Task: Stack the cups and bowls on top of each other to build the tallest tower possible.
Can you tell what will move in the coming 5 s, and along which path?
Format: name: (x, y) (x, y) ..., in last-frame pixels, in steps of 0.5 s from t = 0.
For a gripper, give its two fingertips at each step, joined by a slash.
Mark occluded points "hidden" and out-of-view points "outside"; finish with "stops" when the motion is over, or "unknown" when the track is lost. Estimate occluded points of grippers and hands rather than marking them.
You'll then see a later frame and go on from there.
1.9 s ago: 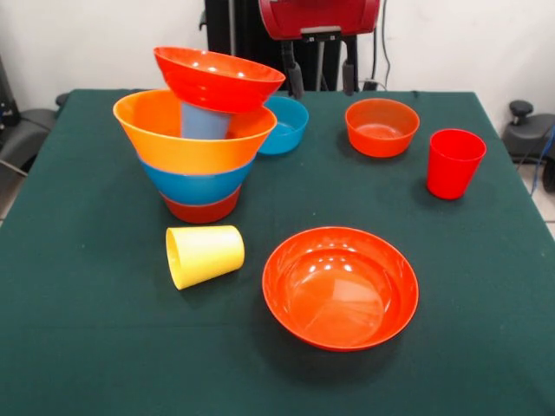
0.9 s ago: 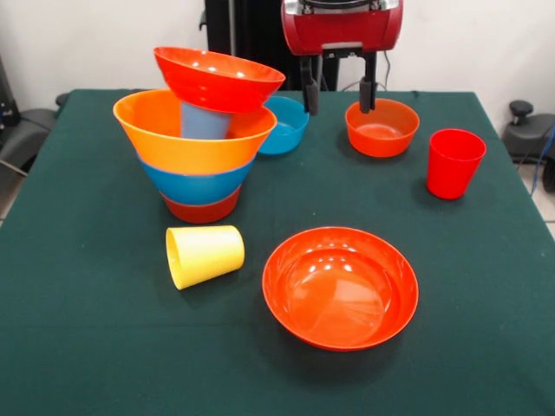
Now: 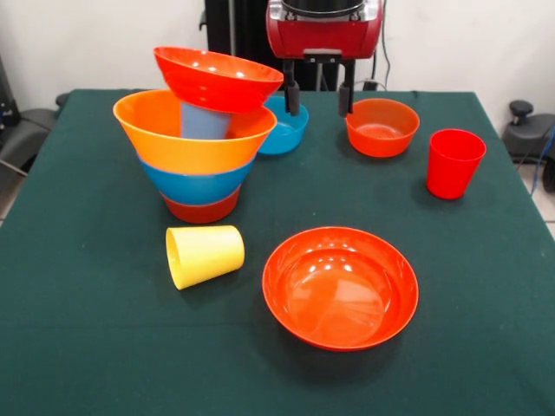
gripper: (341, 115)/(302, 114) (335, 111)/(297, 109) (343, 110)/(307, 109) (357, 93)/(322, 90) (353, 91)/(319, 88) (352, 96)/(318, 92) (363, 104)/(329, 101) (373, 109)/(341, 105) (394, 94)/(363, 89) (400, 86)/(369, 80) (409, 91)/(378, 85)

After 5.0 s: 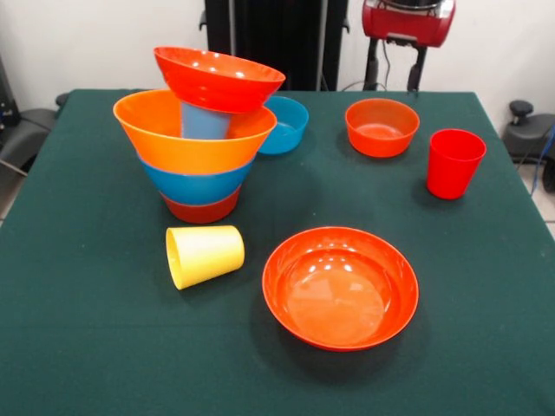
gripper: (409, 91)/(378, 86) (400, 119)/(371, 113) (393, 123)/(365, 116) (397, 118)/(369, 110) (420, 108)/(391, 100) (422, 110)/(393, 102) (413, 131)/(385, 123) (411, 140)/(384, 132) (423, 135)/(396, 127) (428, 135)/(400, 127) (420, 146)/(393, 137)

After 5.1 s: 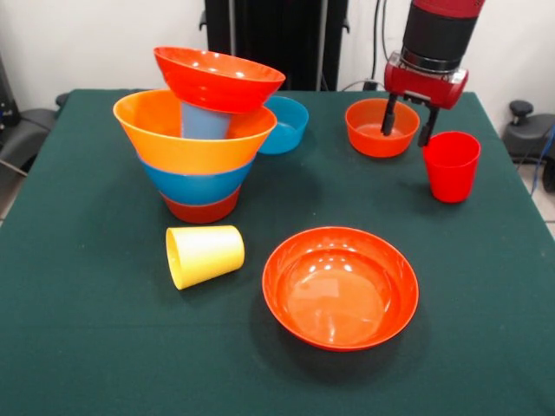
small orange bowl: (382, 127) (382, 127) (382, 127) (382, 127) (382, 127) (382, 127) (382, 127) (377, 126) (368, 124) (368, 117) (377, 75)
gripper: (419, 146)/(392, 137) (425, 141)/(398, 132) (442, 123)/(414, 114) (450, 116)/(422, 107) (441, 119)/(415, 111) (434, 118)/(409, 110) (429, 123)/(405, 115) (407, 142)/(385, 133) (401, 143)/(386, 137) (394, 135)/(394, 135) (410, 100)/(410, 100)

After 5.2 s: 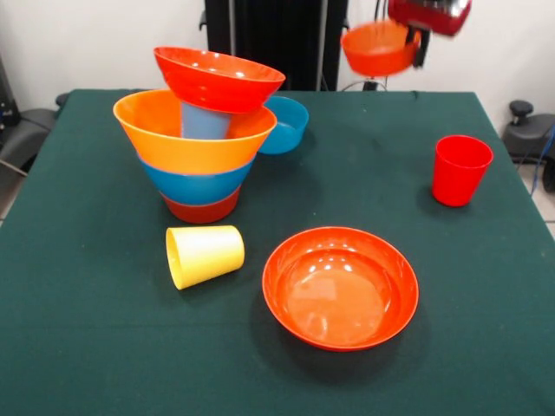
small orange bowl: (381, 49) (378, 4) hidden hidden (263, 14) (258, 35) (247, 46) (229, 53) (201, 63) (197, 86) (214, 87)
wide glossy red-orange bowl: (219, 79) (219, 79) (219, 79) (219, 79) (219, 79) (219, 79) (223, 80) (230, 82) (228, 82) (223, 80) (217, 79)
gripper: (414, 67)/(414, 67) outside outside outside (308, 23)/(308, 23) (307, 46)/(307, 46) (303, 69)/(303, 69) (273, 71)/(273, 71) (237, 60)/(237, 60) (253, 63)/(221, 58) (265, 60)/(231, 56)

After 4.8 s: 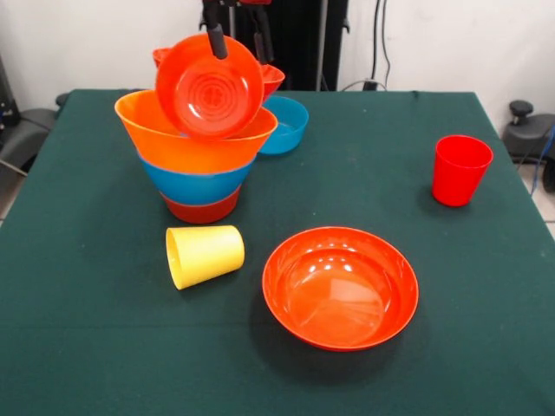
small orange bowl: (210, 87) (225, 93) (234, 106) (224, 116) stops
wide glossy red-orange bowl: (218, 79) (224, 77) (245, 80) (271, 94) stops
gripper: (261, 62)/(228, 58) (271, 61)/(238, 57) (366, 118)/(330, 117) (402, 145)/(366, 146) (375, 150)/(342, 149) (366, 155)/(334, 154) (359, 158)/(326, 156) (366, 149)/(331, 147) (366, 165)/(331, 163) (366, 184)/(332, 181) (389, 191)/(354, 189)

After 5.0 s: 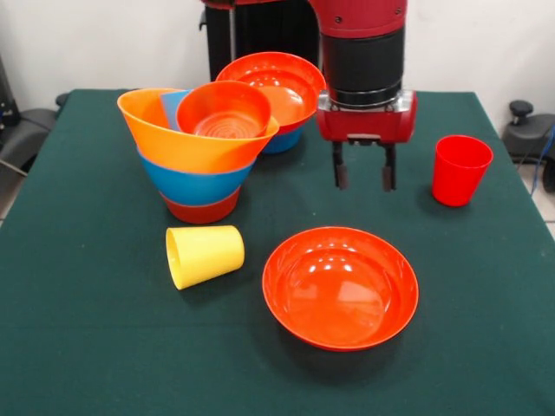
gripper: (389, 191)/(354, 189) (418, 196)/(381, 195) (421, 206)/(383, 203) (440, 253)/(400, 249) (462, 296)/(421, 291) (453, 305)/(412, 299) (448, 306)/(407, 300) (436, 309)/(397, 303) (420, 312)/(382, 306) (414, 316)/(378, 309) (407, 315)/(380, 310)

